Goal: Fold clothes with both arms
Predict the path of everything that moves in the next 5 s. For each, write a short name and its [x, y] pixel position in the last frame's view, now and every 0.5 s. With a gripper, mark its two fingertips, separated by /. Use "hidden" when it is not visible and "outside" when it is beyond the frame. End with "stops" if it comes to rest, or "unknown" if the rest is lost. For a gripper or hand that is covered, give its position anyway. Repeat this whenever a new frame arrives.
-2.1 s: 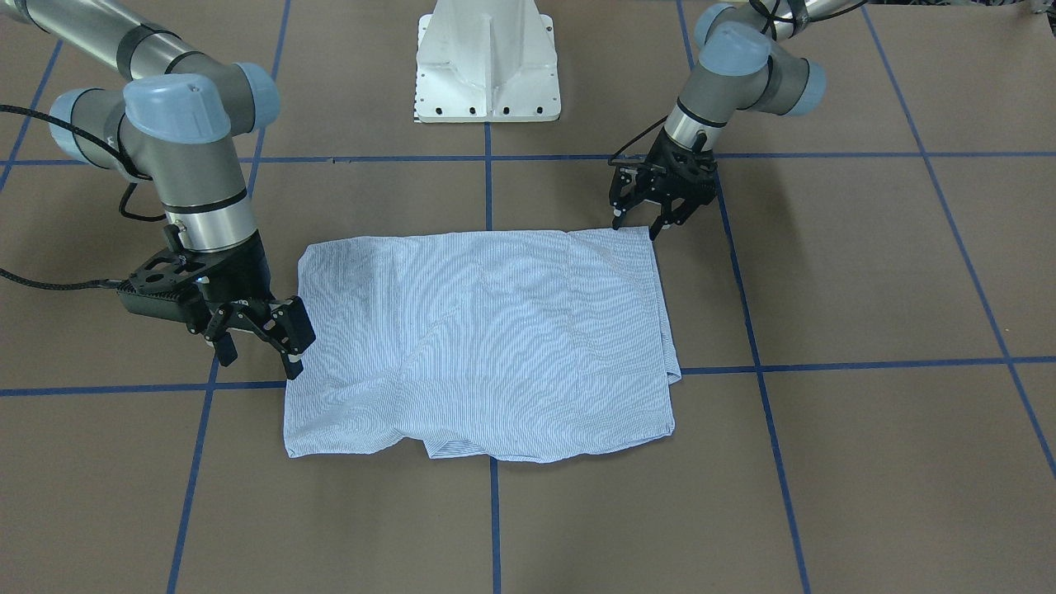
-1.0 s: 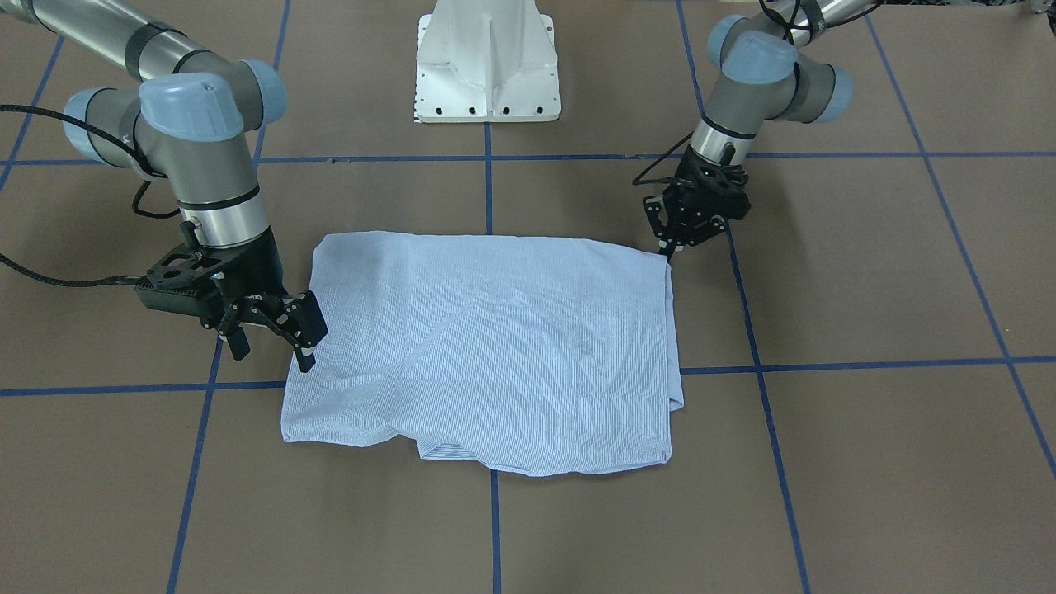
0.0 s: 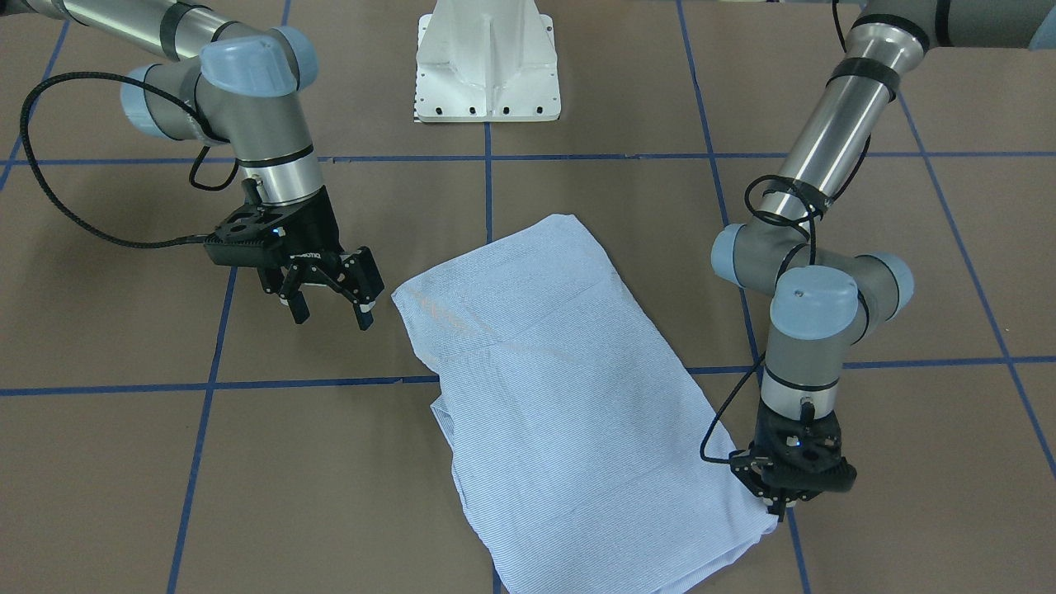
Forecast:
robot's left gripper: [775, 512]/[775, 512] [785, 509]/[756, 503] [806, 474]/[739, 457] [807, 458]/[740, 441] [807, 454]/[741, 438] [808, 454]/[742, 438] [807, 454]/[741, 437] [807, 452]/[742, 436] [805, 446]/[740, 429] [724, 355]/[669, 336] [645, 265]/[603, 252]
robot's right gripper: [365, 328]/[306, 322] [419, 292]/[363, 286] [448, 275]/[401, 257] [473, 293]/[431, 270] [472, 299]/[431, 276] [472, 301]/[434, 279] [482, 307]/[449, 287] [478, 302]/[469, 297] [477, 300]/[475, 299] stops

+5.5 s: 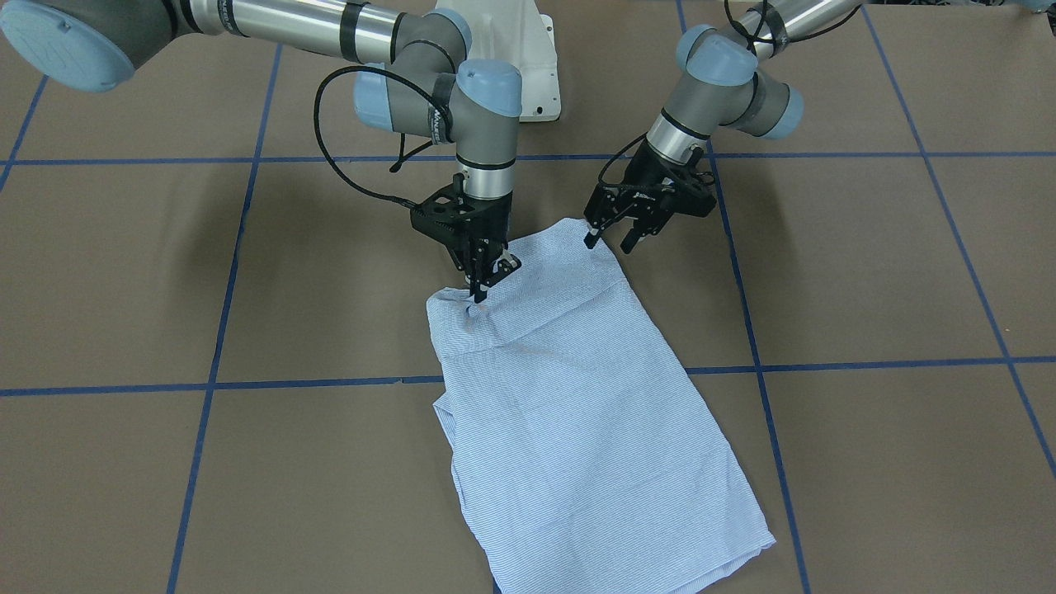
light blue striped shirt: [576, 417] [568, 408] [560, 400] [547, 376] [517, 306] [488, 237] [484, 239] [488, 265] [492, 285] stops
robot's left gripper: [617, 249]/[583, 245] [594, 240]/[562, 236] [573, 236]/[571, 236] [540, 188]/[539, 188] [507, 110]/[506, 110] [525, 53]/[525, 53] [530, 78]/[530, 78] [538, 149]/[537, 149] [567, 236]/[566, 236] [586, 291]/[585, 291] [611, 306]/[589, 304]
robot's right gripper: [479, 300]/[477, 299] [479, 300]/[477, 300] [470, 296]/[468, 295] [442, 253]/[440, 253] [426, 137]/[425, 137] [413, 77]/[411, 77] [424, 116]/[422, 116] [431, 178]/[429, 178] [439, 251]/[437, 250] [451, 297]/[448, 296] [478, 321]/[431, 305]

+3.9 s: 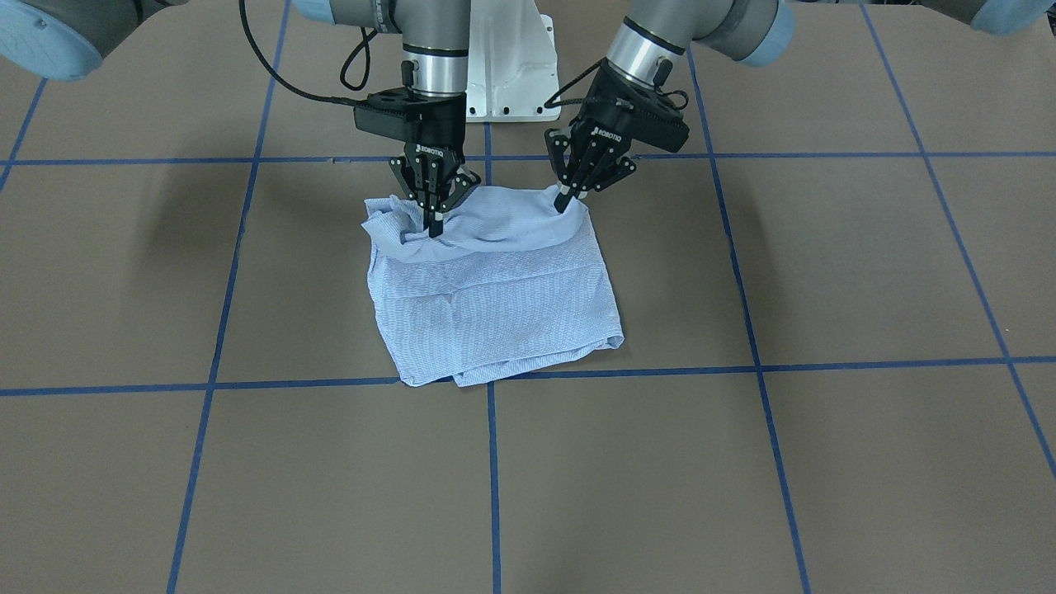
robot's left gripper: [560, 210]/[559, 210] [582, 283]/[581, 283] [597, 301]/[589, 300] [675, 321]/[616, 306] [705, 328]/[641, 308] [708, 328]/[644, 309] [716, 323]/[652, 303] [723, 316]/[658, 297] stops
robot's right gripper: [434, 234]/[432, 234] [450, 285]/[448, 284] [467, 320]/[432, 308] [506, 303]/[448, 286] [528, 263]/[471, 258] [512, 299]/[458, 294] [506, 382]/[453, 376] [514, 407]/[453, 403] [486, 326]/[425, 319] [454, 317]/[414, 306] [407, 374]/[406, 374]

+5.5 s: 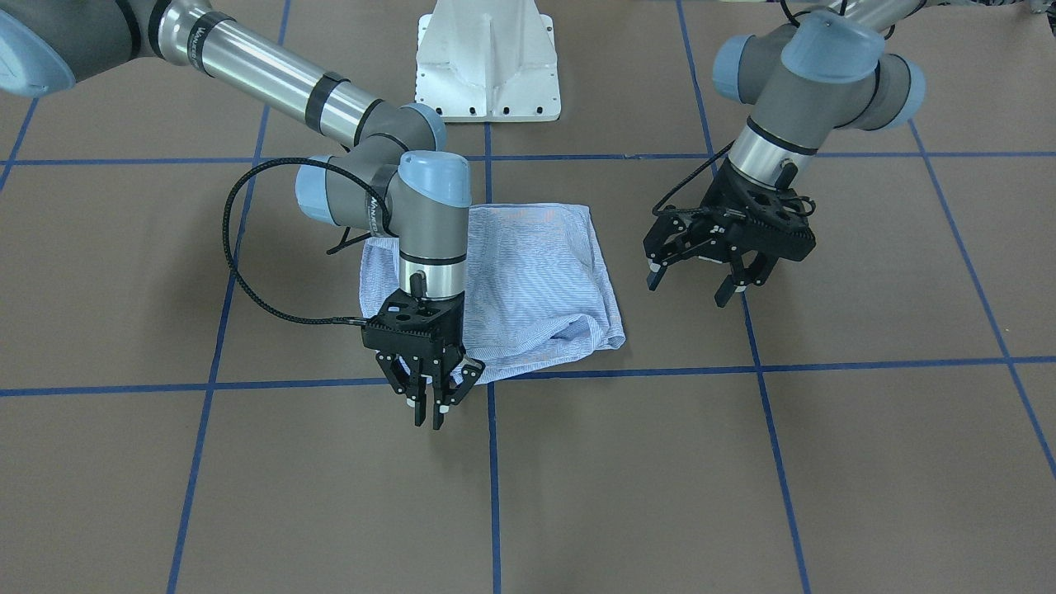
robot's left gripper: [714, 303]/[652, 287] [656, 291]/[598, 278] [618, 312]/[584, 309] [600, 310]/[570, 310] [591, 314]/[569, 315] [589, 317]/[581, 318] [597, 329]/[596, 329] [627, 356]/[625, 356] [652, 327]/[601, 322] [749, 282]/[684, 263] [998, 271]/[914, 247]
robot's right gripper: [430, 425]/[425, 424] [440, 395]/[375, 385] [394, 372]/[323, 366] [388, 371]/[317, 365] [387, 371]/[317, 365] [387, 371]/[317, 365] [388, 371]/[318, 365] [393, 368]/[323, 362] [390, 362]/[320, 356] [384, 273]/[314, 263] [238, 269]/[154, 269]

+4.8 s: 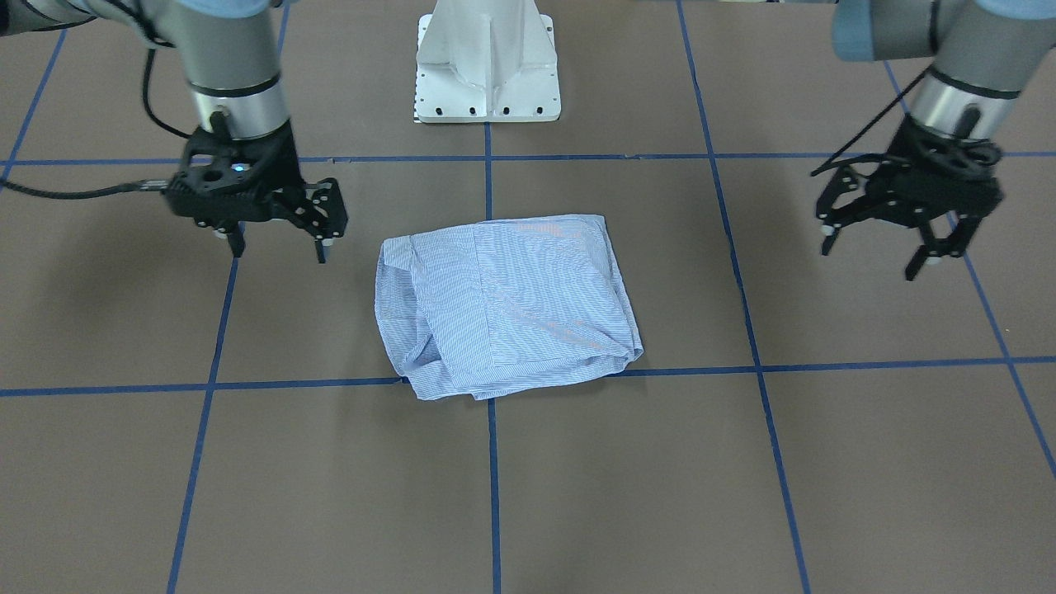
robot's left gripper: [896, 276]/[820, 253] outside outside outside outside stops
robot's right gripper: [324, 258]/[247, 252] [9, 272]/outside outside outside outside outside outside stops

